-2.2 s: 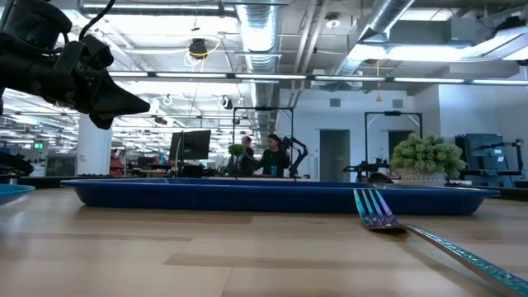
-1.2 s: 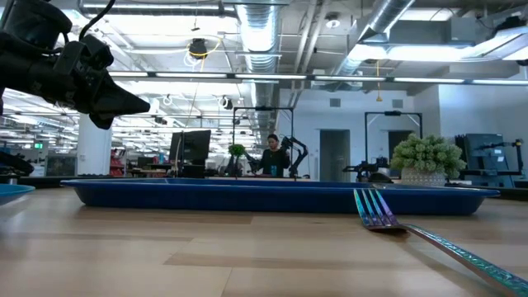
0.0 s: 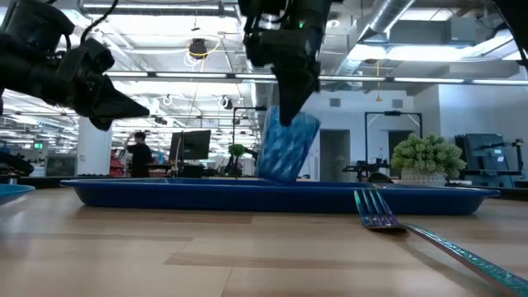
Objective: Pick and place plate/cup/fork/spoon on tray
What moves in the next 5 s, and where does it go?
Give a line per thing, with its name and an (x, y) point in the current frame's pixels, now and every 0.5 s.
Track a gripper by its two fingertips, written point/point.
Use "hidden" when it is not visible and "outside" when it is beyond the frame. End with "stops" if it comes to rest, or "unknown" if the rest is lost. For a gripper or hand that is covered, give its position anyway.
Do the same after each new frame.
blue textured cup: (287, 145) (283, 150) (279, 153) (276, 155) (276, 155) (276, 155) (276, 155) (276, 155) (276, 155) (270, 154) (243, 140)
robot's left gripper: (148, 113)/(148, 113) (149, 119)/(149, 119) (149, 119)/(149, 119) (149, 118)/(149, 118) (146, 112)/(146, 112) (154, 88)/(154, 88) (179, 81)/(179, 81) (219, 76)/(218, 74) (269, 99)/(267, 96) (272, 123)/(271, 124) (255, 118)/(255, 118)
robot's right gripper: (284, 125)/(285, 126) (280, 131)/(280, 132) (274, 129)/(276, 132) (271, 98)/(271, 100) (289, 80)/(289, 80) (323, 115)/(323, 116) (335, 110)/(334, 110) (341, 111)/(341, 112) (341, 117)/(341, 117) stops

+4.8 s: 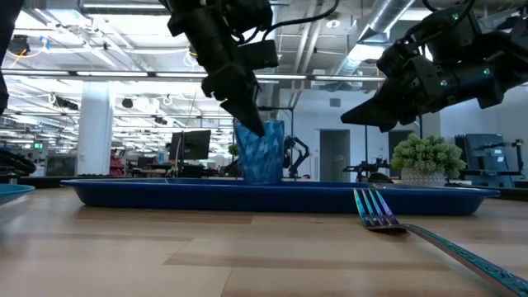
blue textured cup: (261, 153) (222, 138) (201, 151) (195, 157) stops
robot's left gripper: (262, 135)/(262, 135) (218, 113)/(218, 113) (208, 141)/(208, 141) (202, 142)/(202, 142) (201, 143)/(201, 142) (199, 138)/(202, 137) (196, 107)/(200, 105) (176, 77)/(175, 71) (56, 103)/(55, 102) outside outside

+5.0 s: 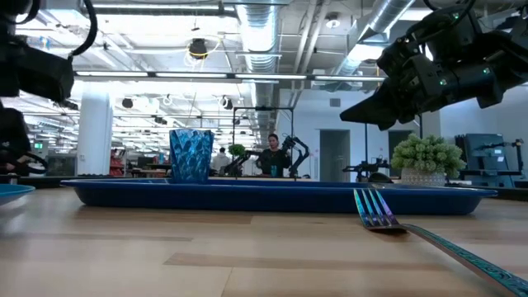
light blue plate: (12, 193) (12, 193) (11, 193) (14, 180) (55, 164) (154, 164) (220, 154) (232, 165) (233, 169) (238, 172) (243, 176)
robot's left gripper: outside outside outside outside outside (117, 120)/(117, 120) (155, 131)/(155, 131) (162, 155)/(162, 155) (161, 157)/(163, 155) (170, 156)/(170, 156) (176, 168)/(178, 166)

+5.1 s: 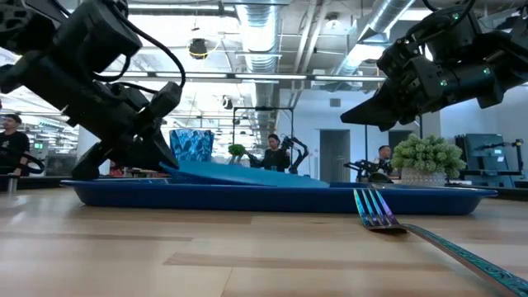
robot's left gripper: (176, 169)/(178, 167) (175, 171)/(180, 168) (176, 168)/(180, 165) (155, 131)/(155, 131) (99, 72)/(99, 72) (32, 22)/(32, 22) (48, 27)/(48, 27) (85, 18)/(85, 18) (112, 34)/(112, 34) (128, 57)/(128, 57) (156, 104)/(156, 104)
robot's right gripper: (341, 116)/(341, 117) (341, 116)/(341, 117) (341, 116)/(341, 117) (338, 108)/(337, 108) (336, 75)/(336, 76) (337, 84)/(338, 84) (347, 100)/(351, 105) (393, 123)/(419, 135) (398, 181)/(452, 191) (378, 193)/(422, 200) (392, 242)/(442, 247)

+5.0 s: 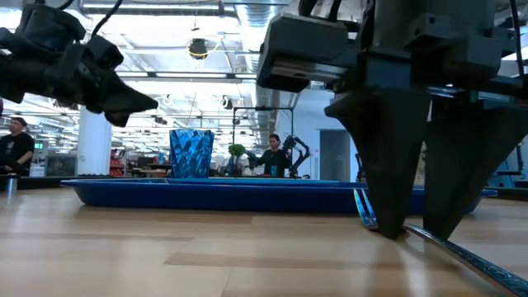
iridescent metal fork: (437, 242) (441, 242) (437, 242) (422, 245) (422, 245) (422, 245) (422, 245) (422, 233) (404, 125) (380, 120) (362, 123)
robot's left gripper: (156, 104)/(156, 104) (153, 87)/(153, 87) (138, 63)/(138, 63) (131, 56)/(131, 56) (128, 54)/(128, 54) (130, 57)/(130, 57) (131, 61)/(131, 61) (133, 65)/(133, 65) stops
robot's right gripper: (392, 242)/(442, 247) (403, 245)/(439, 248) (403, 247)/(439, 250) (378, 207)/(382, 208) (382, 182)/(434, 190) (374, 197)/(415, 203) (374, 245)/(407, 248) (382, 243)/(390, 243) (344, 141)/(349, 142) (323, 95)/(325, 95) (339, 138)/(341, 138)

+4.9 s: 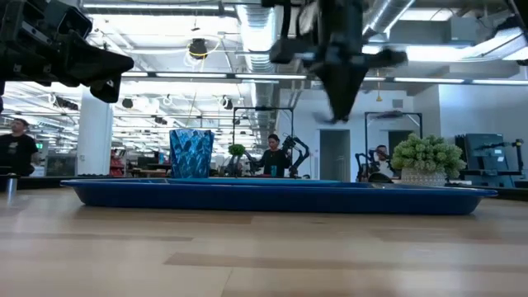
iridescent metal fork: (361, 116) (364, 150) (367, 174) (370, 181) (372, 188) (375, 191) (373, 191) (371, 191) hidden hidden hidden
robot's right gripper: (341, 122)/(343, 122) (353, 171)/(354, 171) (360, 186)/(362, 186) (359, 189)/(360, 190) (358, 189)/(360, 189) (359, 192)/(361, 192) (358, 192)/(360, 192) (355, 192)/(360, 192) (356, 208)/(360, 208) (352, 206)/(362, 206) (348, 201)/(365, 202)

